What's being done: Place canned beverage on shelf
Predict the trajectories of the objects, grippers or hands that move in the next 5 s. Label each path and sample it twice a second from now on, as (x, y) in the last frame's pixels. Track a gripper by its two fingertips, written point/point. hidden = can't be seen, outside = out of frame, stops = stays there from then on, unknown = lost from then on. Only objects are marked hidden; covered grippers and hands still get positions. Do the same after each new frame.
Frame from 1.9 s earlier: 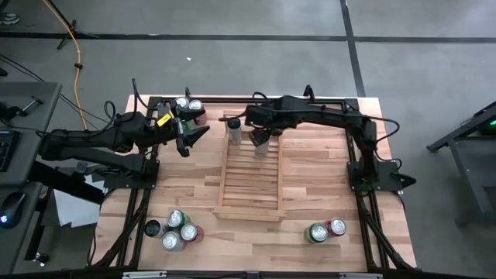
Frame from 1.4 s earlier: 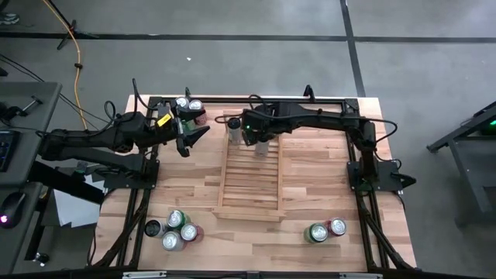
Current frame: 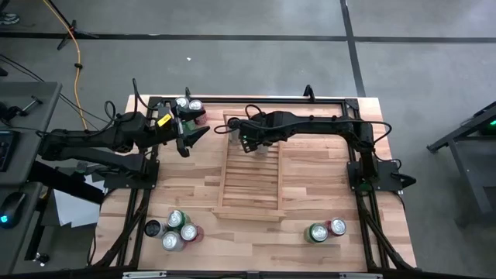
slim silver can with black lid: (262, 140) (260, 139) (255, 137) (250, 134) (247, 132) stops
robot's right gripper: (255, 142)/(269, 136) (256, 138)/(262, 128) (258, 142)/(256, 130) (253, 140)/(250, 129) (250, 135)/(247, 124) (249, 133)/(247, 121) (249, 133)/(248, 121) (248, 134)/(246, 122) (247, 135)/(246, 122) (246, 136)/(245, 124) (247, 134)/(246, 119)

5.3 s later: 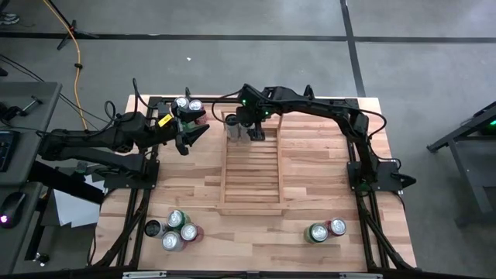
robot's left gripper: (206, 112)/(210, 125) (206, 112)/(210, 125) (206, 112)/(210, 125) (210, 122)/(211, 136) (210, 127)/(212, 143) (203, 139)/(209, 152) (171, 189)/(183, 199) (147, 220)/(160, 231) (146, 218)/(159, 229) (145, 220)/(158, 231) (146, 223)/(160, 234)
robot's right gripper: (248, 132)/(246, 115) (252, 127)/(250, 109) (256, 134)/(259, 122) (270, 138)/(274, 122) (291, 151)/(302, 139) (296, 157)/(308, 146) (296, 160)/(307, 148) (290, 158)/(300, 146) stops

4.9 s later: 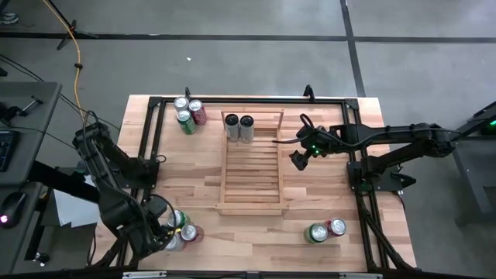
slim silver can with black lid: hidden hidden hidden hidden hidden (190, 146) (212, 129) (223, 133) (235, 143) (246, 155) (252, 161)
robot's left gripper: (146, 224)/(160, 234) (144, 221)/(158, 232) (148, 224)/(161, 234) (145, 224)/(156, 233) (155, 184)/(163, 188) (174, 141)/(184, 146) (198, 116)/(203, 131) (209, 118)/(207, 133) (233, 142)/(223, 145) (246, 157)/(236, 159) (250, 159)/(240, 161)
robot's right gripper: (290, 155)/(301, 143) (290, 155)/(301, 143) (290, 155)/(301, 143) (290, 155)/(301, 143) (290, 155)/(301, 143) (267, 155)/(271, 142) (258, 148)/(266, 131) (259, 145)/(265, 127) (267, 153)/(264, 139) (264, 160)/(257, 147) (257, 169)/(250, 157)

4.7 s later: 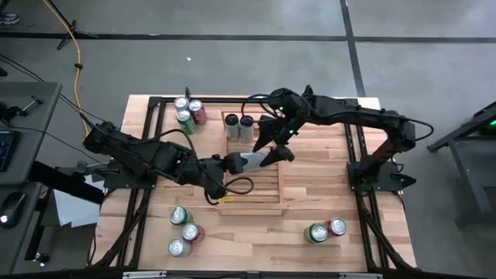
slim silver can with black lid: (250, 161) (254, 160) (261, 159) (276, 161) (294, 166) (295, 160) (277, 143) (264, 131) (261, 132) (260, 134) (249, 126)
robot's left gripper: (247, 159)/(236, 161) (251, 156)/(241, 159) (256, 154)/(243, 161) (238, 138)/(230, 158) (209, 117)/(216, 141) (212, 113)/(220, 131) (216, 114)/(225, 130) (240, 117)/(244, 135) (257, 112)/(261, 132) (261, 115)/(263, 128) (248, 107)/(252, 119)
robot's right gripper: (260, 166)/(253, 153) (256, 169)/(249, 157) (258, 168)/(253, 160) (276, 168)/(273, 161) (298, 175)/(296, 167) (287, 160)/(288, 153) (272, 136)/(274, 128) (258, 133)/(260, 122) (256, 134)/(257, 124) (256, 138)/(257, 127) (260, 137)/(261, 124)

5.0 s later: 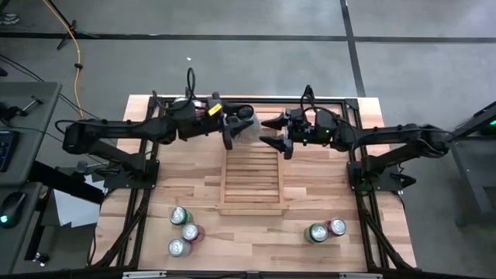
robot's left gripper: (248, 107)/(252, 119) (249, 116)/(254, 129) (262, 121)/(268, 132) (272, 125)/(277, 138) (275, 128)/(279, 140) (274, 128)/(278, 140) (274, 127)/(279, 140) (277, 132)/(280, 145) (276, 129)/(280, 142) stops
robot's right gripper: (260, 137)/(261, 124) (267, 136)/(269, 123) (274, 120)/(282, 111) (264, 128)/(275, 124) (265, 133)/(276, 130) (265, 138)/(277, 134) (267, 136)/(277, 133) (264, 133)/(276, 130) (265, 134)/(277, 131) stops

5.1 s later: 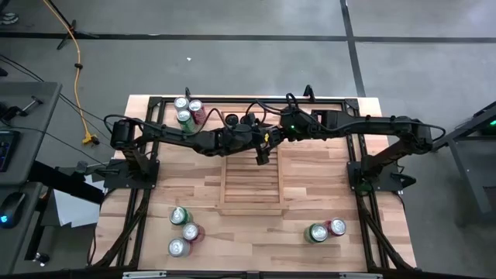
robot's left gripper: (273, 127)/(278, 144) (247, 128)/(253, 146) (203, 100)/(213, 113) (195, 100)/(204, 111) stops
robot's right gripper: (269, 134)/(279, 131) (270, 128)/(280, 124) (263, 129)/(272, 125) (257, 128)/(266, 123) (256, 126)/(266, 121) (255, 126)/(267, 120) (258, 118)/(270, 112) (274, 142)/(282, 136) (249, 151)/(249, 151) (243, 140)/(243, 140) (245, 134)/(245, 134)

